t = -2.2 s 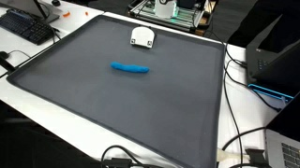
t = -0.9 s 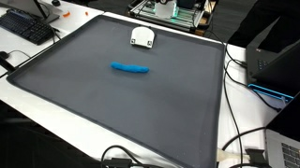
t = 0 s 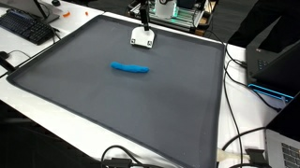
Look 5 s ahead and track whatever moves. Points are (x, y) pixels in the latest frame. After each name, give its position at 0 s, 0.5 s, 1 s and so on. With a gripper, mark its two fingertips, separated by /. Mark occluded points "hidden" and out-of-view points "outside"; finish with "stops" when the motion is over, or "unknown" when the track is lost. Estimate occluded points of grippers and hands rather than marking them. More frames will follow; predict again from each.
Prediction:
white dough scraper: (142, 37) (142, 37) (142, 37) (142, 35) (141, 32) (140, 29) (141, 22) (143, 31) (144, 44) (143, 48) (143, 52)
gripper: (148, 22)/(147, 31) (148, 29)/(147, 37) (146, 33)/(144, 39) (143, 37)/(142, 38) (140, 37)/(140, 37) (140, 30)/(140, 31) (143, 23)/(143, 23) (145, 31)/(145, 32) (145, 45)/(146, 46) (144, 49)/(145, 49) (143, 50)/(144, 50)

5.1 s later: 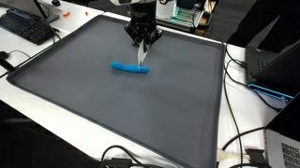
white dough scraper: (142, 53) (140, 60) (138, 66) (138, 69) (138, 70) (139, 71) (140, 70) (145, 69) (138, 65) (132, 63) (131, 65)
gripper: (143, 51)/(144, 51) (140, 57)/(141, 57) (139, 64)/(140, 64) (138, 67)/(139, 67) (138, 67)/(139, 67) (141, 67)/(142, 67) (142, 66)/(143, 66) (147, 65)/(147, 65) (139, 60)/(140, 60) (133, 60)/(134, 60) (132, 61)/(133, 61)

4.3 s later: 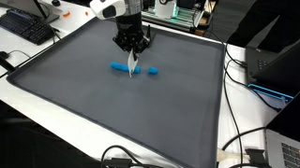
white dough scraper: (132, 63) (131, 64) (131, 66) (131, 68) (132, 68) (133, 68) (136, 67) (139, 65) (138, 62) (134, 57) (130, 56)
gripper: (134, 60)/(135, 60) (132, 61)/(133, 61) (132, 62)/(133, 62) (133, 64)/(134, 64) (133, 64)/(134, 64) (136, 64)/(136, 64) (138, 63)/(138, 64) (141, 62)/(142, 62) (140, 58)/(141, 58) (136, 53)/(137, 53) (130, 51)/(131, 52)

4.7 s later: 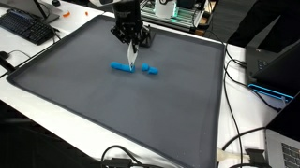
white dough scraper: (132, 55) (128, 57) (124, 60) (121, 63) (121, 65) (122, 67) (122, 68) (123, 68) (126, 67) (128, 65) (125, 60)
gripper: (133, 52)/(134, 52) (127, 52)/(128, 52) (124, 56)/(125, 56) (122, 60)/(123, 60) (123, 63)/(124, 63) (123, 63)/(124, 64) (124, 64)/(125, 64) (126, 65)/(127, 65) (129, 64)/(129, 64) (131, 62)/(131, 62) (127, 57)/(127, 58)

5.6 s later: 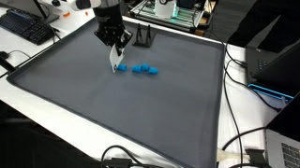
white dough scraper: (117, 56) (112, 57) (113, 60) (113, 61) (114, 62) (115, 63) (117, 64) (121, 63) (125, 60) (128, 53) (130, 44)
gripper: (118, 55)/(119, 55) (113, 54)/(114, 54) (114, 58)/(115, 58) (115, 59)/(116, 59) (116, 61)/(117, 61) (118, 62)/(119, 62) (120, 61)/(120, 61) (122, 61)/(123, 61) (126, 57)/(127, 57) (127, 52)/(128, 52) (126, 42)/(126, 42)

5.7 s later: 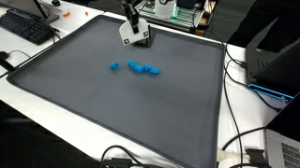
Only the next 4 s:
white dough scraper: (134, 32) (137, 32) (139, 33) (140, 34) (139, 35) (139, 35) (140, 36) (139, 35) (139, 33)
gripper: (136, 32)/(136, 33) (139, 33)/(139, 33) (141, 34)/(141, 35) (141, 35)/(141, 35) (140, 36)/(140, 36) (140, 36)/(140, 37) (141, 37)/(140, 37) (140, 36)/(140, 36) (140, 34)/(140, 34)

